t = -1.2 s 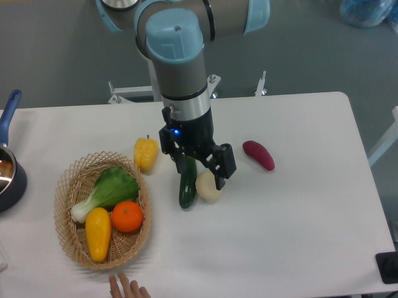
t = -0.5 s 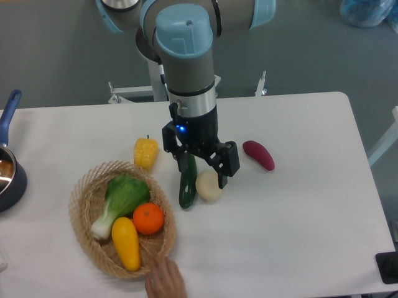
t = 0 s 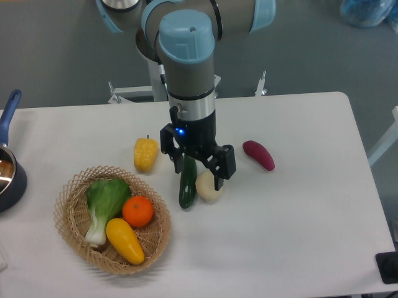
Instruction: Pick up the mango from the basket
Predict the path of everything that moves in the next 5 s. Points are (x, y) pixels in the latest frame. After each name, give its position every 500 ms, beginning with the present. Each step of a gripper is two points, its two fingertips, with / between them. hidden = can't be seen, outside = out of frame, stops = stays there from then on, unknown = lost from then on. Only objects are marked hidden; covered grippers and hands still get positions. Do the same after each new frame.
yellow mango: (125, 241) (127, 241) (127, 241) (127, 241) (127, 241) (127, 241) (127, 241) (127, 241) (126, 242) (140, 244) (175, 243)
gripper: (217, 188)/(181, 172) (216, 192)/(178, 178) (193, 199)/(152, 195) (168, 203)/(128, 210) (143, 227)/(105, 233) (149, 233)/(113, 245) (146, 232)/(111, 244) (147, 235)/(113, 247) (137, 242)/(118, 249) (131, 243)/(118, 246) (163, 243)/(149, 242)

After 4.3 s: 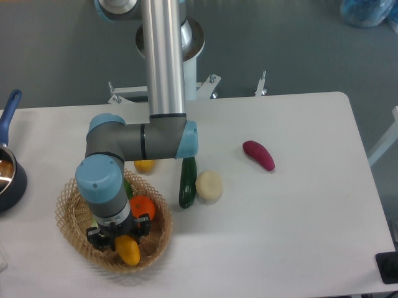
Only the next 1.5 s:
yellow mango: (125, 244) (159, 243) (194, 242) (218, 235)
gripper: (133, 243)/(120, 246) (140, 241)/(126, 242) (199, 249)/(183, 249) (227, 240)/(210, 238)

